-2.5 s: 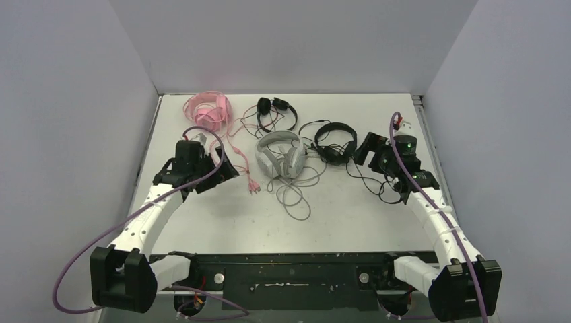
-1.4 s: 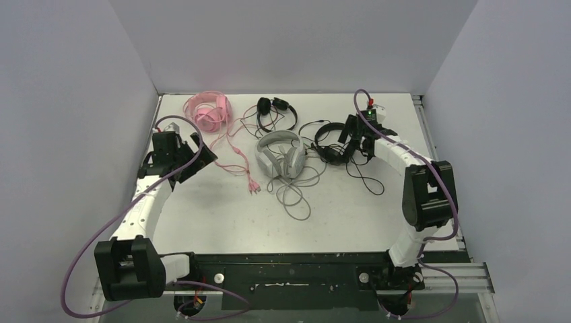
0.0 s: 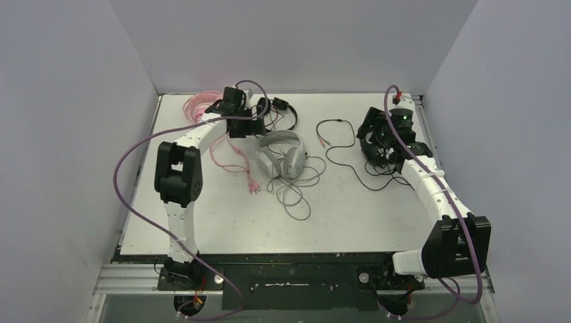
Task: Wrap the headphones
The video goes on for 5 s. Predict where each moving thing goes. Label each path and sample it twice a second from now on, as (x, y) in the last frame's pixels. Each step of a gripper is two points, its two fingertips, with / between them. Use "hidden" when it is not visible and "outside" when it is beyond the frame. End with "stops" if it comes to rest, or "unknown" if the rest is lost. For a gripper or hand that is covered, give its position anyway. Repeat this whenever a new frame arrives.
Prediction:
white headphones: (280, 155) (285, 164) (285, 173) (285, 173) (285, 173) (285, 173) (282, 171) (271, 158) (251, 133) (249, 128) (257, 123)
robot's left gripper: (246, 137)/(266, 135) (260, 163)/(267, 163) (253, 189)/(270, 180) (233, 150)/(255, 146) (246, 149)/(267, 153) (256, 166)/(271, 171) (258, 165)/(263, 167) (240, 144)/(242, 144) (209, 128)/(212, 128) (209, 126)/(212, 126) (219, 127)/(222, 127)
robot's right gripper: (359, 130)/(383, 138) (338, 142)/(362, 146) (321, 155)/(345, 156) (314, 157)/(337, 156) (320, 155)/(344, 153) (322, 155)/(347, 153) (325, 156)/(350, 155) (326, 157)/(351, 155) (324, 156)/(348, 151) (316, 157)/(338, 150) (301, 192)/(315, 174)

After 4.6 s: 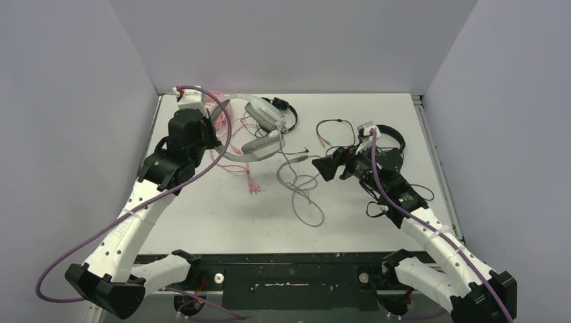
white headphones: (249, 128) (258, 122) (263, 112) (265, 106) (258, 114) (253, 109) (252, 106) (252, 106) (249, 115) (251, 120) (259, 112)
robot's left gripper: (211, 128)/(214, 128) (220, 126)/(223, 125) (234, 112)/(236, 111) (239, 115)/(241, 114) (227, 131)/(229, 130) (221, 125)/(223, 124) (224, 122)/(226, 121) (224, 121)/(226, 120) (213, 133)/(215, 132) (216, 133)/(218, 132) (225, 124)/(227, 122)
robot's right gripper: (312, 161)/(333, 152) (300, 192)/(314, 173) (285, 176)/(300, 155) (272, 173)/(281, 156) (275, 165)/(277, 159) (282, 168)/(296, 151) (273, 166)/(291, 145) (269, 147)/(275, 140) (279, 139)/(280, 137) (261, 142)/(262, 141) (263, 192)/(264, 191)

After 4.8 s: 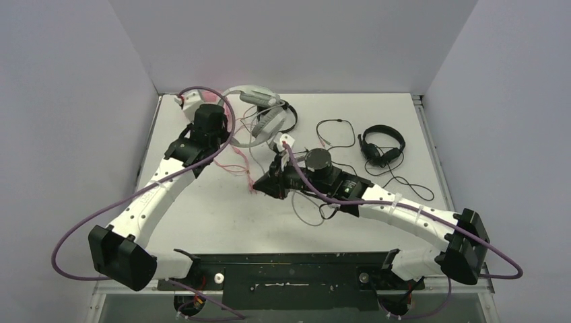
white headphones: (254, 116) (266, 105) (272, 107) (266, 104) (265, 101) (267, 107) (272, 137) (275, 157) (271, 160) (278, 176) (280, 177)
robot's left gripper: (219, 130)/(221, 128) (241, 126)/(242, 124) (249, 130)/(251, 128) (239, 123)/(241, 121) (239, 121)/(241, 119) (241, 124)/(243, 122) (246, 141)/(249, 140) (237, 157)/(240, 158) (233, 152)/(235, 153) (246, 159)/(248, 160) (247, 158)/(250, 159)
robot's right gripper: (254, 184)/(255, 183) (274, 187)/(277, 185) (290, 176)/(300, 170) (284, 169)/(298, 179) (276, 165)/(280, 184) (271, 159)/(273, 176) (292, 136)/(293, 137) (304, 110)/(304, 110) (297, 106)/(297, 106) (298, 99)/(298, 99) (303, 93)/(303, 93)

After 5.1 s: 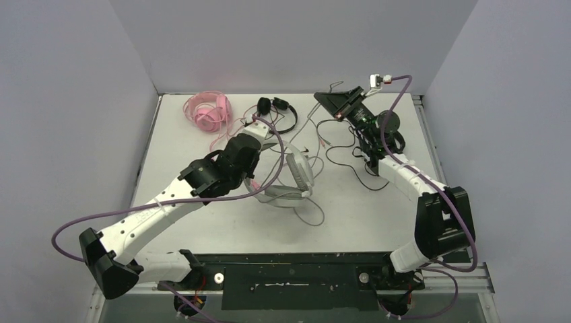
white headphones: (280, 175) (280, 175) (281, 170) (280, 158) (273, 118) (269, 102) (269, 97) (275, 96) (282, 110) stops
robot's left gripper: (246, 158)/(249, 159) (248, 159)/(251, 160) (241, 150)/(243, 151) (245, 149)/(247, 150) (233, 118)/(236, 117) (231, 110)/(234, 109) (229, 103)/(232, 102) (237, 103)/(240, 102) (249, 118)/(252, 117) (250, 132)/(252, 131) (254, 126)/(257, 125)
robot's right gripper: (316, 94)/(316, 94) (323, 92)/(323, 93) (313, 112)/(312, 111) (327, 141)/(335, 140) (317, 183)/(332, 170) (304, 182)/(321, 162) (306, 162)/(325, 147) (269, 180)/(272, 176) (244, 206)/(245, 204) (242, 181)/(243, 179) (222, 205)/(223, 202)

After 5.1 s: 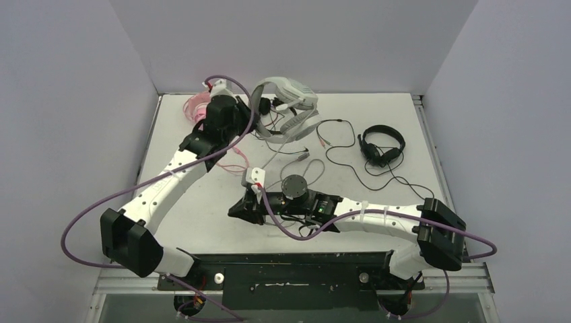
white headphones: (285, 110) (282, 96) (284, 114) (287, 134) (289, 143) (292, 144) (294, 135) (298, 145) (287, 160) (269, 176) (263, 159)
robot's left gripper: (256, 117)/(258, 116) (262, 110)/(264, 109) (272, 129)/(273, 127) (273, 146)/(275, 145) (274, 156)/(276, 156) (277, 154)/(278, 154) (277, 146)/(279, 145) (278, 147)/(280, 146) (256, 161)/(258, 162) (239, 152)/(241, 154) (225, 135)/(227, 136)
robot's right gripper: (228, 214)/(228, 212) (256, 202)/(257, 200) (280, 171)/(283, 167) (290, 161)/(293, 158) (288, 159)/(292, 154) (279, 167)/(286, 157) (267, 171)/(275, 158) (283, 150)/(284, 149) (299, 122)/(300, 120) (299, 135)/(301, 134) (282, 149)/(283, 149)

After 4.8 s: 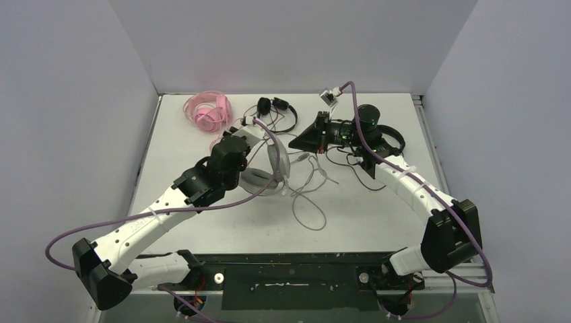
white headphones: (262, 165) (265, 146) (261, 132) (269, 123) (272, 121) (271, 119) (271, 116) (271, 113) (270, 110) (267, 107) (264, 103)
robot's left gripper: (227, 139)/(230, 140) (227, 134)/(230, 135) (218, 135)/(221, 134) (228, 130)/(231, 129) (235, 127)/(237, 126) (230, 122)/(233, 121) (224, 117)/(227, 116) (229, 118)/(232, 117) (232, 117)/(235, 116) (230, 116)/(233, 115) (226, 111)/(229, 110)
robot's right gripper: (289, 145)/(289, 144) (272, 154)/(272, 154) (271, 154)/(272, 153) (273, 163)/(274, 161) (273, 189)/(276, 187) (273, 193)/(279, 187) (270, 217)/(279, 209) (271, 209)/(291, 191) (256, 201)/(276, 182) (252, 173)/(256, 169) (276, 185)/(278, 184)

